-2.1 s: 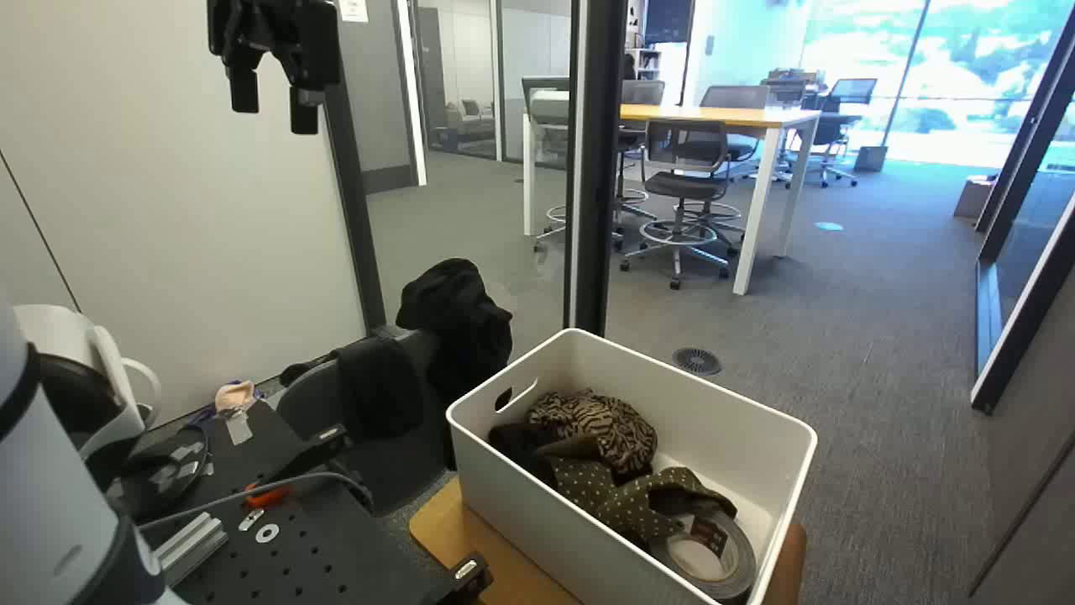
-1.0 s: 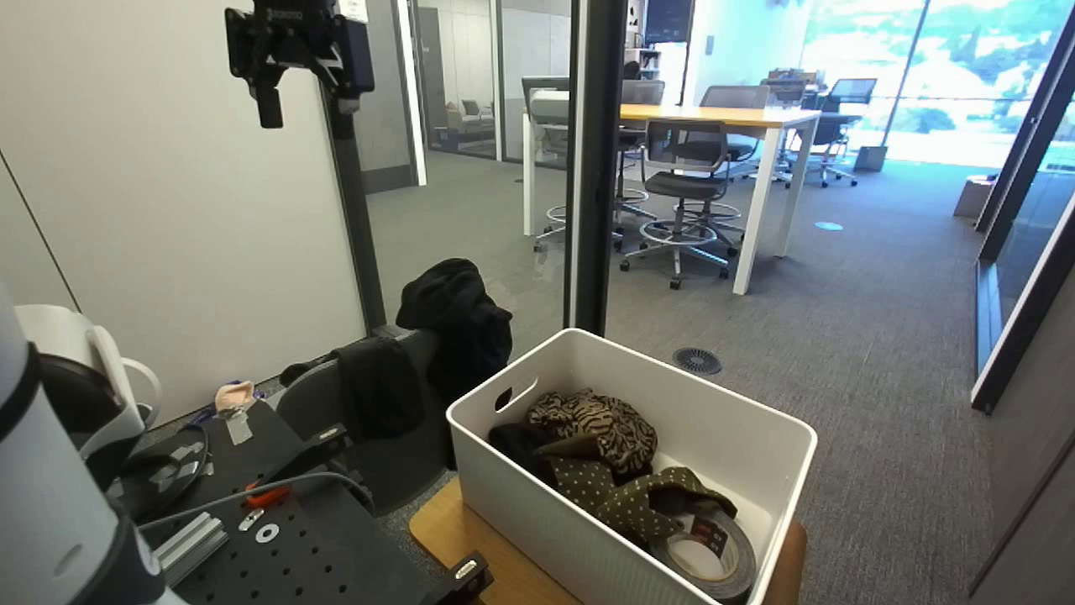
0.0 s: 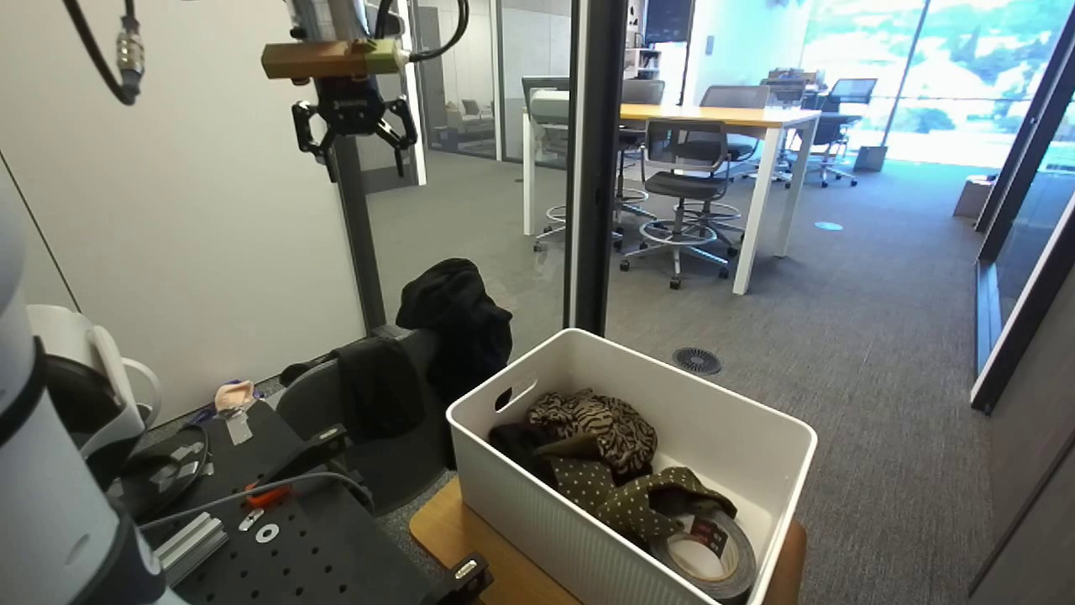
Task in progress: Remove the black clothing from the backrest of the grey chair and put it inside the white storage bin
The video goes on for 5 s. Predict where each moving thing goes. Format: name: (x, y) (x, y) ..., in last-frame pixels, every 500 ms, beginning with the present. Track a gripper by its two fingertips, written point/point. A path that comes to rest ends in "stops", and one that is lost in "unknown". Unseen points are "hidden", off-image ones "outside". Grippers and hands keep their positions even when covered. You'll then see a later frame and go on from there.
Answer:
black clothing: (459, 333) (459, 333) (459, 333) (459, 333) (459, 333) (459, 334) (462, 337) (464, 339) (465, 342) (468, 348) (486, 338)
gripper: (400, 176)/(338, 182) (417, 228)/(361, 237) (430, 250)/(381, 262) (431, 269)/(385, 279) (438, 294)/(393, 306) (444, 305)/(400, 319) (449, 308)/(418, 320) (439, 314)/(431, 317) (442, 312)/(435, 314) (471, 296)/(462, 298) (507, 251)/(497, 254)

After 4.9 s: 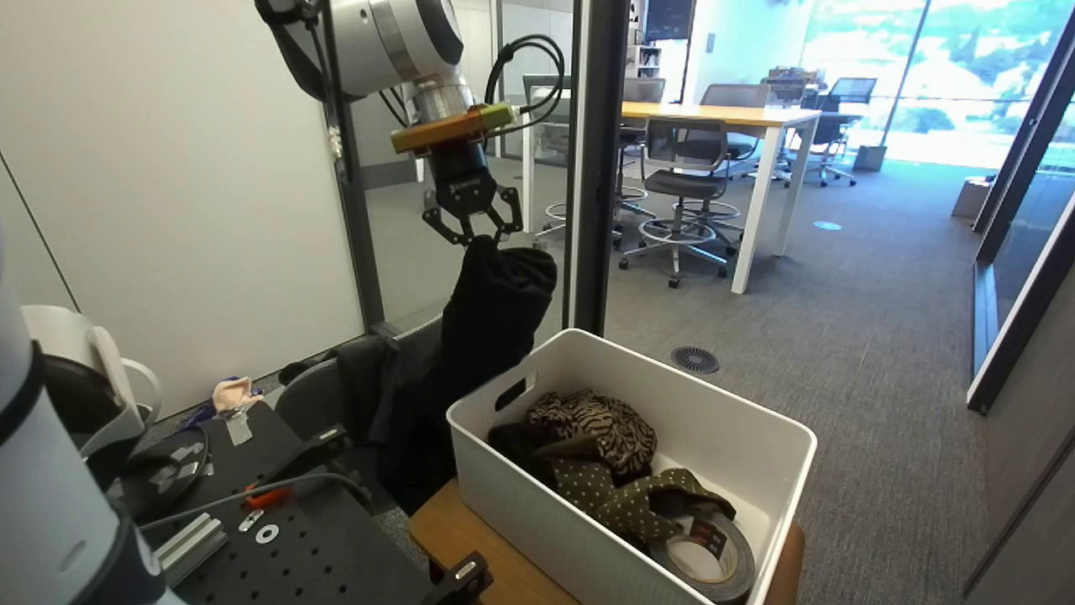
black clothing: (470, 353) (528, 299) (640, 237) (656, 333) (652, 405) (648, 451) (637, 467) (627, 482) (618, 495) stops
gripper: (496, 265)/(486, 268) (566, 191)/(554, 196) (703, 88)/(684, 98) (740, 193)/(717, 199) (701, 322)/(683, 321) (723, 348)/(707, 347) (711, 394)/(696, 392) (683, 451)/(668, 448) (692, 462)/(642, 445) (674, 426)/(595, 398) (599, 354)/(525, 325)

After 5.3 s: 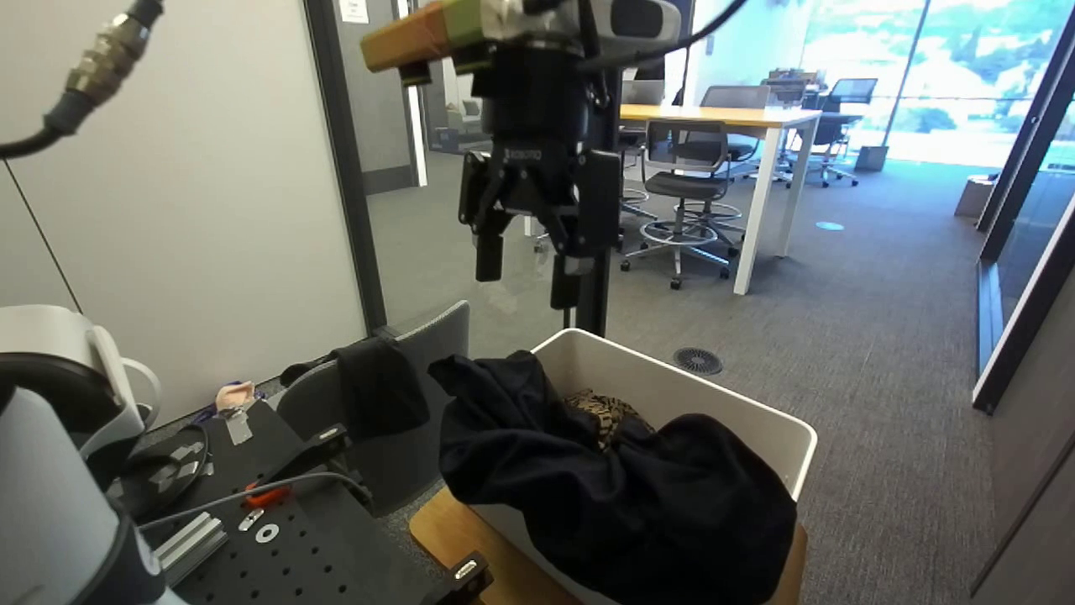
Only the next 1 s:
gripper: (560, 307)/(489, 283) (466, 179)/(408, 176) (276, 86)/(256, 99)

